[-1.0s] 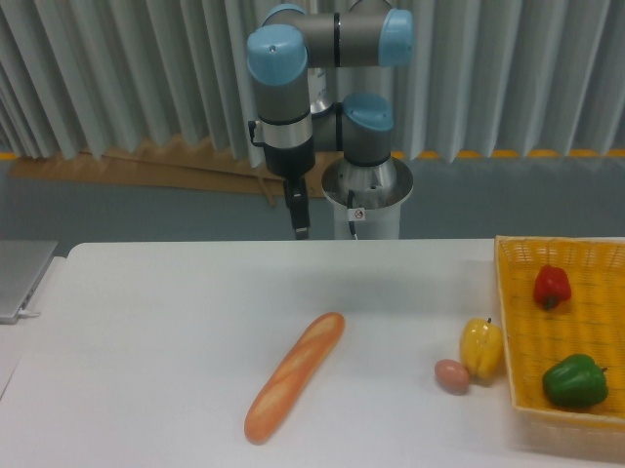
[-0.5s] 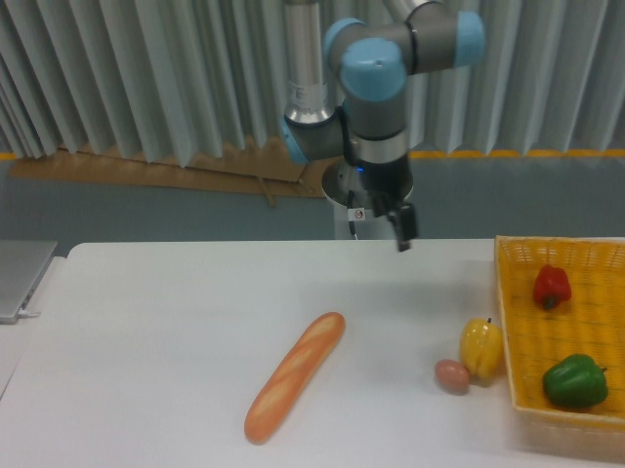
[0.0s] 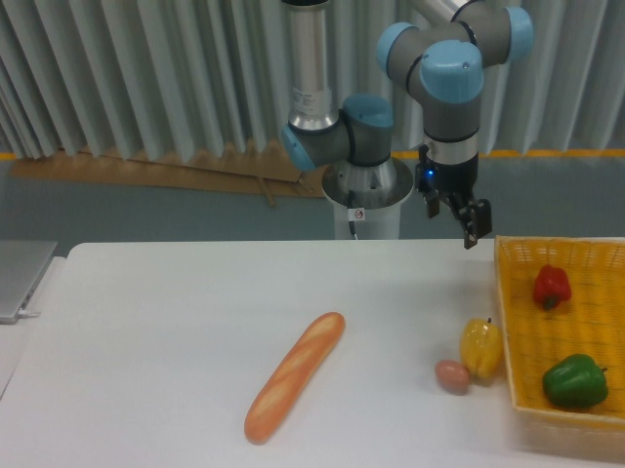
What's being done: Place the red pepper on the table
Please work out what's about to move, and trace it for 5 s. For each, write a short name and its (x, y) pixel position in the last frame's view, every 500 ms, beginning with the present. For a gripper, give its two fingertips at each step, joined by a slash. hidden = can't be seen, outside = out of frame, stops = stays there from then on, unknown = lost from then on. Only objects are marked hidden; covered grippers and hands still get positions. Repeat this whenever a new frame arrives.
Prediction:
red bell pepper: (552, 287) (552, 287) (552, 287) (552, 287) (552, 287) (552, 287) (552, 287) (552, 287) (553, 287) (554, 287) (538, 281)
black two-finger gripper: (469, 247)/(432, 216) (477, 254)/(436, 223) (482, 256)/(442, 226) (482, 262)/(442, 232) (532, 267)/(479, 247) (558, 277)/(502, 260) (573, 289)/(518, 272) (582, 297)/(530, 280) (579, 297)/(533, 282) (577, 298)/(536, 284) (560, 292)/(519, 277)

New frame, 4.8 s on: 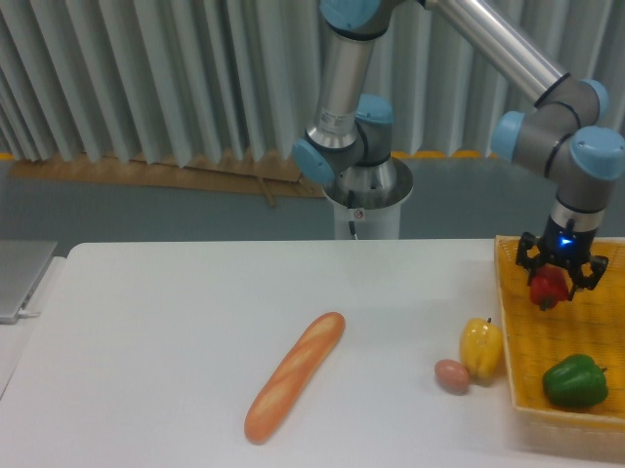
red bell pepper: (549, 287) (516, 270) (460, 263) (412, 278) (385, 308) (377, 330) (380, 339) (382, 344) (377, 346) stops
black two-finger gripper: (571, 297)/(530, 283) (538, 282)/(497, 264) (478, 279)/(450, 262) (421, 298)/(407, 278) (388, 331)/(382, 308) (380, 356)/(374, 331) (382, 367)/(376, 341) (385, 372)/(377, 346) (399, 355)/(381, 327) (404, 342)/(380, 307) (403, 314)/(389, 282)

